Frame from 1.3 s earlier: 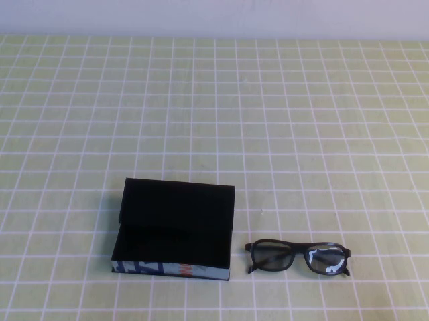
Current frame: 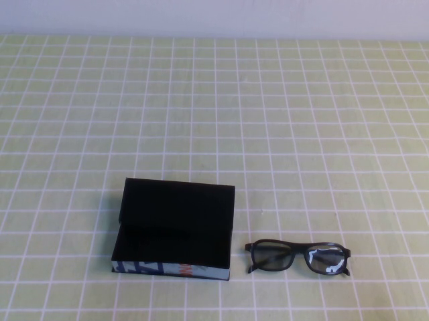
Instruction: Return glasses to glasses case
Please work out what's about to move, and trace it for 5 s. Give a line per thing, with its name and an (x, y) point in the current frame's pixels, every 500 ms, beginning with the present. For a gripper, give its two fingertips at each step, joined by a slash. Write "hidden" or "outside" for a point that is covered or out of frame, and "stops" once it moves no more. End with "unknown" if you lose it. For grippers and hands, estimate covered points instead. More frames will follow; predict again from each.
robot's right gripper: outside outside outside outside outside (404, 265)/(404, 265) (325, 248)/(325, 248) (310, 258)/(308, 237) (301, 262)/(298, 237) (297, 262)/(294, 238) (298, 268)/(295, 245)

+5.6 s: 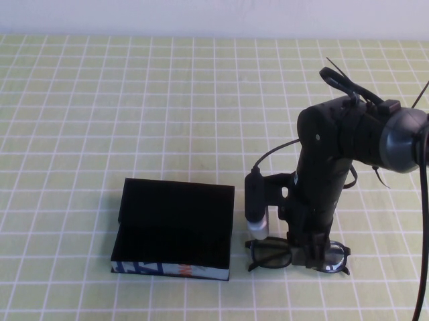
black-framed glasses: (298, 255) (300, 255) (301, 255) (236, 209) (178, 235) (177, 237) (176, 239) (176, 241) (176, 243) stops
robot's right gripper: (298, 262)/(296, 246) (299, 259)/(298, 253) (299, 259)/(299, 255) (229, 213)/(228, 209) (170, 238)/(170, 233) (175, 252)/(175, 247) (170, 248)/(170, 243) (171, 247)/(171, 243) (173, 254)/(174, 245) (173, 231)/(176, 207) (190, 157)/(190, 156)

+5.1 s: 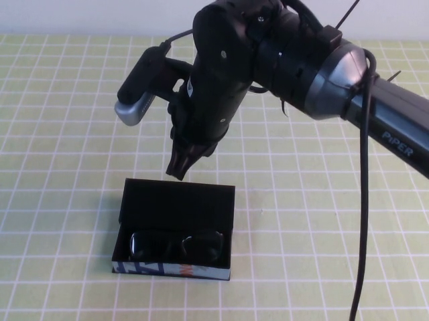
robot's left gripper: outside outside outside (41, 261)/(41, 261) (118, 259)/(118, 259) (150, 271)/(150, 271) stops
robot's right gripper: (188, 153)/(188, 153) (202, 139)/(202, 139) (200, 136)/(200, 136) (202, 135)/(202, 135) (215, 127)/(215, 127) (202, 125)/(202, 125) (203, 147)/(203, 147) (199, 167)/(199, 167) (199, 184)/(199, 184) (199, 183)/(199, 183) (177, 182)/(177, 182)

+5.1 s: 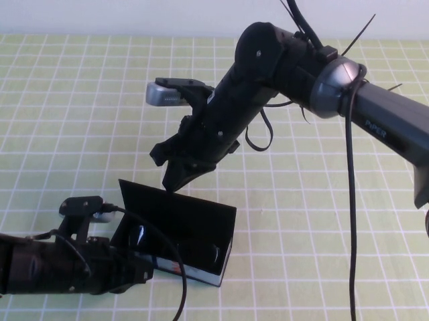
black glasses case with patterned side: (174, 234) (172, 241) (171, 246) stops
robot's left gripper: (151, 270)/(151, 270) (144, 273)/(144, 273) (116, 251)/(116, 251) (60, 224)/(60, 224) outside outside stops
robot's right gripper: (170, 185)/(170, 185) (170, 210)/(170, 210) (187, 236)/(187, 236) (187, 235)/(187, 235) (265, 175)/(265, 175) (428, 267)/(428, 267) (420, 317)/(420, 317) outside outside outside outside

